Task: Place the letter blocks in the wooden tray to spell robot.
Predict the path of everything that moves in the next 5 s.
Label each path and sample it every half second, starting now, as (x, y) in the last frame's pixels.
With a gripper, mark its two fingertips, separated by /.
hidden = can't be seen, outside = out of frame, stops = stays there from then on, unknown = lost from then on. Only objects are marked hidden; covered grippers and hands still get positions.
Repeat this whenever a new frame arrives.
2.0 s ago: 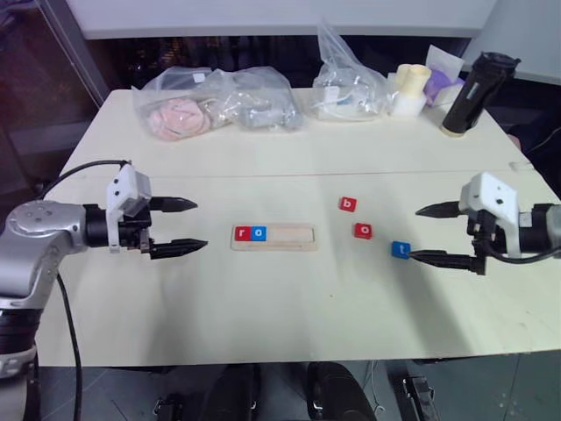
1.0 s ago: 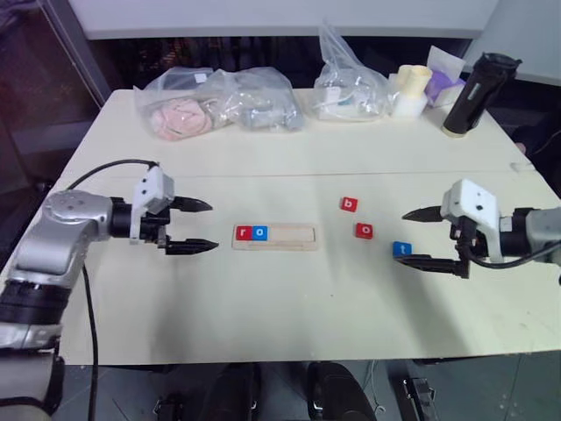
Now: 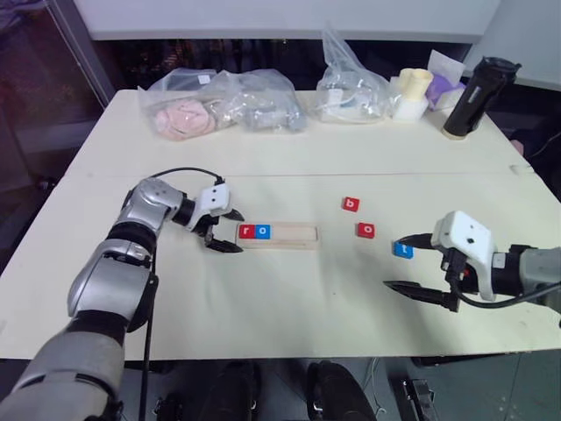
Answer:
wooden tray: (277, 236) (280, 235) (280, 235) (279, 236) (279, 240) (299, 253) (312, 263) (310, 273) (314, 279) stops
red letter r block: (246, 232) (249, 232) (248, 232) (247, 233) (247, 236) (268, 253) (278, 261) (277, 270) (279, 275) (280, 273) (280, 266)
blue letter o block: (262, 232) (265, 232) (265, 232) (265, 233) (265, 237) (285, 252) (297, 260) (295, 270) stops
left gripper: (245, 220)/(244, 251) (255, 218)/(255, 249) (257, 220)/(256, 249) (257, 223)/(256, 250) (258, 225)/(255, 254) (276, 241)/(278, 270) (286, 249)/(288, 280) (283, 257)/(285, 291) (287, 260)/(287, 299) (279, 258)/(279, 298) (263, 252)/(264, 293)
right gripper: (396, 240)/(383, 282) (394, 240)/(380, 282) (394, 240)/(379, 281) (393, 239)/(378, 281) (394, 239)/(379, 281) (382, 244)/(368, 284) (381, 246)/(367, 287) (380, 247)/(366, 288) (381, 249)/(367, 289) (375, 231)/(357, 266) (365, 200)/(340, 227)

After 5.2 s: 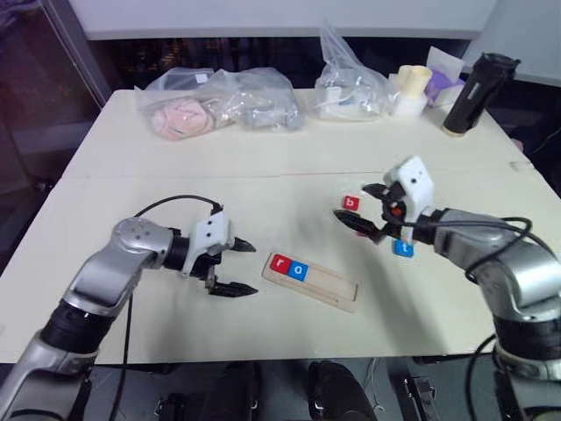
red letter r block: (280, 264) (280, 264) (280, 264) (280, 261) (279, 262) (278, 266) (278, 272) (276, 273) stops
left gripper: (257, 250)/(259, 291) (250, 248)/(251, 290) (249, 245)/(246, 286) (271, 240)/(259, 275) (278, 246)/(263, 279) (276, 252)/(260, 286) (274, 259)/(256, 293) (261, 246)/(249, 281) (247, 221)/(245, 259) (249, 215)/(251, 254) (254, 210)/(260, 249)
right gripper: (361, 188)/(333, 211) (364, 180)/(332, 200) (358, 183)/(324, 203) (358, 228)/(328, 256) (359, 239)/(331, 269) (358, 239)/(330, 269) (356, 220)/(326, 246) (358, 190)/(323, 205) (355, 188)/(322, 197) (349, 192)/(324, 200) (365, 196)/(345, 204)

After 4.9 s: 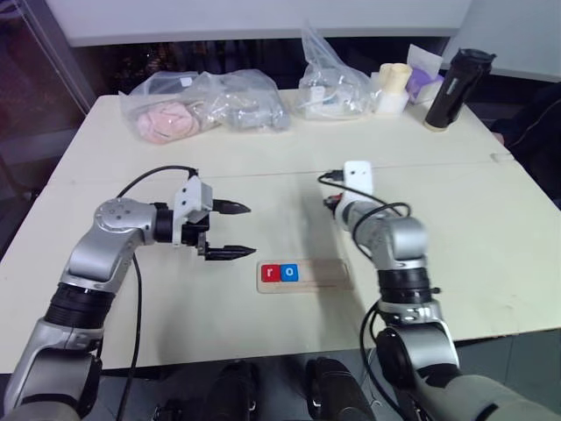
red letter b block: (337, 200) (397, 225) (399, 280) (398, 285) (399, 287) (400, 289) (376, 273) (337, 268) (320, 272) (318, 272) (316, 269)
left gripper: (252, 210)/(257, 250) (261, 211)/(268, 251) (264, 217)/(270, 257) (262, 217)/(270, 258) (263, 217)/(272, 257) (263, 215)/(273, 256) (265, 214)/(275, 254) (263, 227)/(269, 270) (261, 236)/(263, 282) stops
right gripper: (345, 195)/(325, 203) (406, 220)/(385, 228) (408, 274)/(388, 284) (404, 274)/(388, 293) (402, 272)/(390, 303) (397, 274)/(390, 306) (373, 262)/(370, 283) (333, 257)/(333, 279) (315, 261)/(317, 282) (314, 261)/(316, 282) (313, 244)/(314, 282)

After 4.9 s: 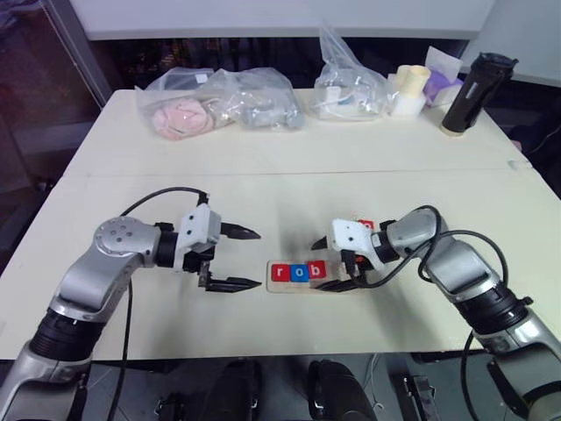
red letter b block: (316, 269) (316, 269) (313, 272) (309, 274) (309, 275) (307, 275) (305, 275) (305, 275) (306, 275) stops
red letter o block: (365, 228) hidden hidden hidden (358, 225) (358, 225) (359, 224) (389, 251) (396, 274) (394, 280) (396, 281)
blue letter t block: hidden (401, 246) (399, 245) (395, 243) hidden hidden hidden (389, 240) (391, 242) stops
right gripper: (310, 248)/(313, 288) (323, 226)/(318, 261) (336, 215)/(322, 244) (357, 200)/(330, 219) (372, 196)/(334, 205) (369, 207)/(341, 215) (366, 218)/(348, 225) (398, 246)/(379, 254) (404, 268)/(384, 276) (404, 263)/(382, 287) (399, 263)/(393, 302)

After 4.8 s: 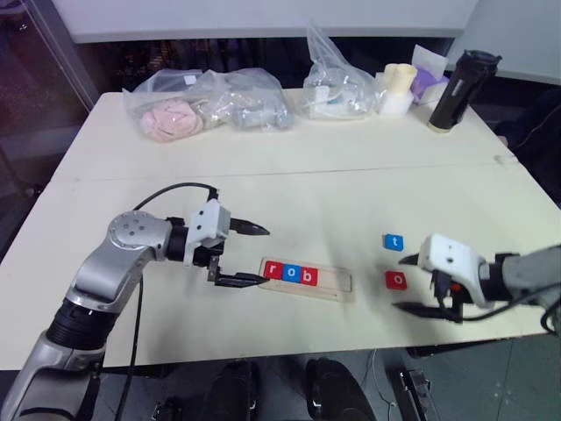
red letter o block: (395, 281) (398, 281) (400, 281) (355, 276) (335, 278) (333, 278) stops
blue letter t block: (394, 243) (398, 244) (401, 246) (401, 246) (401, 246) (401, 246) (401, 246) (401, 246) (400, 244) (399, 244) (399, 266)
right gripper: (398, 261)/(392, 304) (399, 267)/(394, 298) (401, 272)/(397, 291) (355, 266)/(354, 287) (336, 267)/(335, 289) (332, 263)/(331, 291) (330, 257)/(329, 294) (387, 209)/(360, 235) (413, 221)/(379, 236) (413, 238)/(388, 248) (409, 261)/(391, 270)

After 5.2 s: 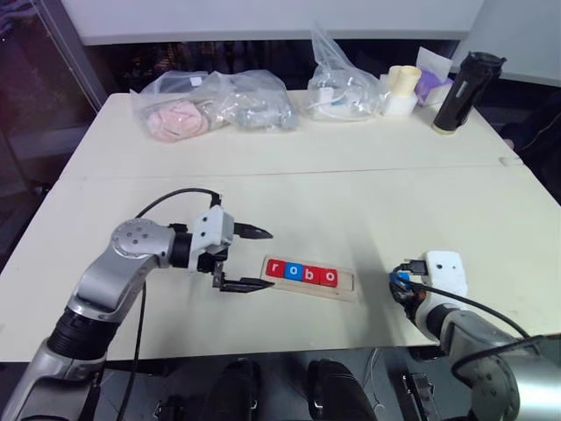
blue letter t block: (400, 280) (397, 281) (399, 281) (399, 281) (401, 283) (361, 267) (353, 280) stops
right gripper: (409, 275)/(391, 284) (403, 266)/(382, 289) (409, 268)/(401, 304) (401, 261)/(395, 300) (399, 274)/(396, 293) (361, 256)/(357, 277) (353, 270)/(350, 291) stops

